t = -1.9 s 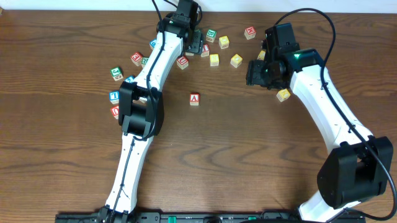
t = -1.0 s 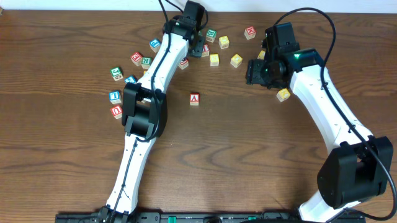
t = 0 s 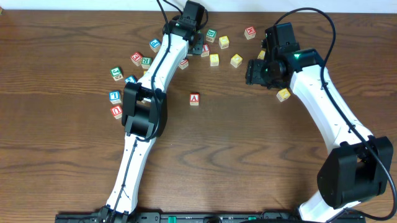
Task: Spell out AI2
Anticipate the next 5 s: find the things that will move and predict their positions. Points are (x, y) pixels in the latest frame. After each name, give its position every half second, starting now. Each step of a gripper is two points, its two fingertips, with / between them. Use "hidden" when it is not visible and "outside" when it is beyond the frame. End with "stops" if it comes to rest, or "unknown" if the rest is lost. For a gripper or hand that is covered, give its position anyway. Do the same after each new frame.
red letter I block: (189, 50) hidden hidden hidden hidden hidden hidden (217, 94) (217, 98) stops
robot's left gripper: (183, 44)/(193, 46) (184, 45)/(192, 47) (184, 49)/(192, 50) (185, 48)/(192, 49) (183, 44)/(190, 45) (188, 49)/(196, 51) (205, 81)/(213, 83) (217, 91)/(224, 92) (215, 97)/(222, 97) (213, 100)/(225, 100) (211, 84)/(228, 92)
robot's right gripper: (247, 76)/(267, 79) (247, 76)/(267, 79) (247, 76)/(267, 79) (247, 76)/(268, 79) (250, 75)/(273, 78) (272, 68)/(295, 74) (288, 68)/(310, 75) stops

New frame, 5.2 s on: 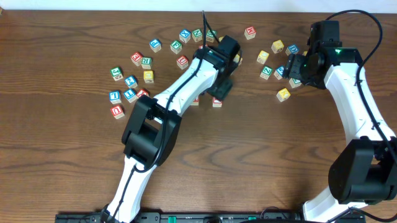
robot's left gripper: (208, 84)/(220, 95) (209, 85)/(216, 98) (212, 80)/(218, 94) (216, 82)/(222, 97) (218, 86)/(225, 104) (217, 90)/(224, 108) (216, 88)/(223, 105) (216, 92)/(221, 104) (216, 95)/(221, 102) (208, 91)/(216, 94) (206, 94)/(214, 93)

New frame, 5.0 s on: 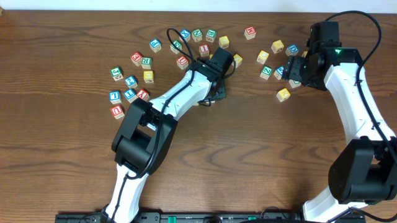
robot's left gripper: (206, 94)/(214, 93) (202, 95)/(219, 93) (200, 67)/(220, 68) (149, 50)/(171, 48) (115, 72)/(129, 65) (120, 79)/(133, 73) (123, 86)/(136, 80) (127, 85)/(135, 81) (126, 76)/(133, 73) (173, 69)/(181, 68) (219, 89)/(228, 90)

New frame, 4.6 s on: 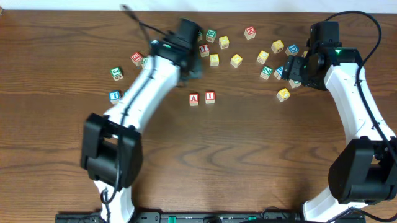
red letter A block: (194, 99) hidden hidden hidden hidden (194, 99) (194, 99) (195, 99) (197, 100) (199, 100) (203, 99)
robot's left gripper: (187, 72)/(195, 71) (221, 91)/(230, 92) (222, 96)/(230, 97) (220, 96)/(233, 97) (220, 86)/(234, 87) (176, 81)/(177, 81) (172, 96)/(173, 95) (176, 96)/(177, 96) (190, 98)/(191, 98) (191, 100)/(192, 100) (198, 99)/(199, 99)
robot's right gripper: (286, 73)/(312, 80) (286, 74)/(312, 81) (286, 75)/(312, 82) (286, 75)/(312, 82) (286, 75)/(312, 83) (277, 73)/(281, 74) (242, 90)/(242, 90) (238, 95)/(238, 95) (234, 98)/(234, 98) stops

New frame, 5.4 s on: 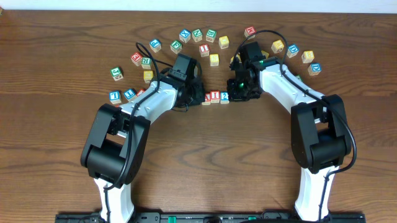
robot's left gripper: (200, 97)/(200, 97) (200, 97)/(201, 97) (190, 92)/(191, 92) (166, 86)/(167, 86) (160, 88)/(161, 88) (160, 88)/(161, 88) (160, 88)/(161, 88) (160, 88)/(161, 88) (160, 88)/(161, 88) (160, 88)/(161, 88) (165, 89)/(166, 89)
robot's right gripper: (231, 97)/(231, 97) (230, 96)/(230, 96) (235, 86)/(235, 86) (216, 78)/(216, 78) (215, 81)/(215, 81) (213, 87)/(213, 87) (213, 87)/(213, 87) (211, 85)/(211, 85) (215, 87)/(215, 87) (213, 87)/(213, 87) (222, 81)/(222, 81)

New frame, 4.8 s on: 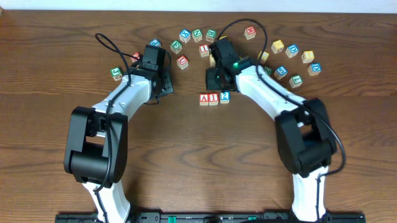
robot's left gripper: (161, 88)/(161, 88) (170, 89)/(171, 89) (170, 88)/(171, 88) (170, 88)/(171, 88) (170, 88)/(171, 88) (170, 88)/(171, 88) (181, 91)/(182, 91) (187, 90)/(188, 90) (193, 93)/(194, 92) (196, 95)/(197, 95) (197, 96)/(198, 96)
robot's right gripper: (215, 81)/(215, 81) (225, 81)/(225, 81) (224, 88)/(224, 88) (223, 89)/(223, 89) (222, 89)/(222, 89) (234, 88)/(234, 88) (235, 98)/(235, 98) (232, 100)/(232, 100) (226, 99)/(226, 99) stops

